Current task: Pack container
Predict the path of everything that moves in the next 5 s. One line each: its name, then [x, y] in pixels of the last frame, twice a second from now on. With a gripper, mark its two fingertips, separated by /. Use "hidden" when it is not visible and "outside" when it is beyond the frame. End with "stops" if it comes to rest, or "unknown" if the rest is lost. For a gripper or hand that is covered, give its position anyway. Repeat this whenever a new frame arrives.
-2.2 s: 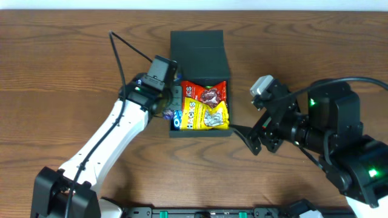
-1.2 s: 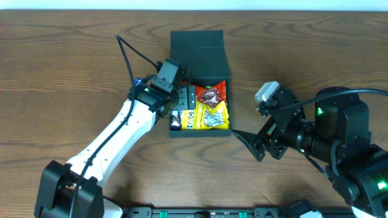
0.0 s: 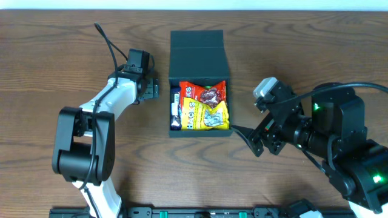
left gripper: [131, 90]/[152, 90] [134, 90]/[147, 90] [133, 85]/[146, 85] [154, 91]/[166, 88] [181, 100]/[190, 92] [199, 106]/[206, 95] [181, 101]/[187, 92] [163, 95]/[169, 89] [147, 85]/[151, 81] [150, 65]/[152, 65] [161, 57]/[161, 60]
right gripper: [231, 126]/[267, 92] [231, 126]/[267, 92] [232, 127]/[269, 94] [237, 133]/[271, 98] [241, 139]/[274, 102] [245, 140]/[274, 104] [245, 122]/[263, 97] [245, 104]/[252, 89] [246, 85]/[244, 79] [239, 73]/[239, 69] [232, 68]/[232, 65]

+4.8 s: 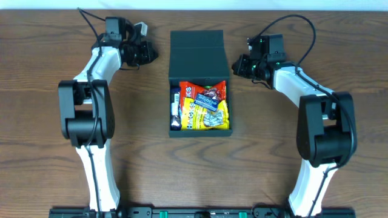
dark blue candy bar: [175, 108] [175, 108] [170, 111] [167, 112] [167, 113] hidden hidden hidden hidden hidden hidden
blue Eclipse gum pack: [206, 102] [206, 102] [202, 105] [198, 107] [198, 107] hidden hidden hidden hidden hidden hidden
dark green box with hinged lid: [199, 84] [199, 84] [195, 81] [192, 80] [191, 89] [191, 118] [191, 112] stops
left gripper: [156, 54]/[156, 57] [169, 61]/[169, 64] [165, 56]/[165, 60] [159, 51]/[159, 55] [156, 50]/[156, 53] [157, 67]/[157, 70] [146, 80]/[148, 83] [127, 110]/[141, 114] [108, 140]/[133, 145] [111, 159]/[150, 167] [102, 158]/[144, 164]
right gripper: [233, 69]/[233, 65] [229, 67]/[229, 64] [227, 69]/[227, 65] [226, 67]/[226, 63] [225, 67]/[225, 64] [216, 81]/[216, 78] [227, 91]/[230, 88] [249, 127]/[263, 120] [270, 163]/[297, 153] [263, 187]/[295, 156] [263, 187]/[295, 156]

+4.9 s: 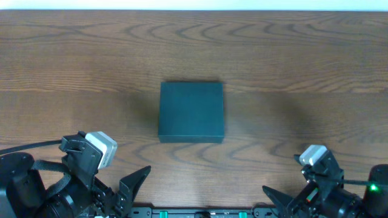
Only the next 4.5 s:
left gripper: [111, 159]/[150, 167] [68, 154]/[121, 153] [76, 153]/[121, 150] [84, 151]/[122, 147] [92, 149]/[122, 144] stops
right gripper: [263, 187]/[295, 156] [263, 187]/[295, 156] [263, 187]/[295, 156] [263, 187]/[295, 156] [263, 187]/[295, 156] [263, 187]/[295, 156] [264, 183]/[297, 152] [248, 168]/[276, 141] [241, 165]/[268, 141] [238, 165]/[263, 143]

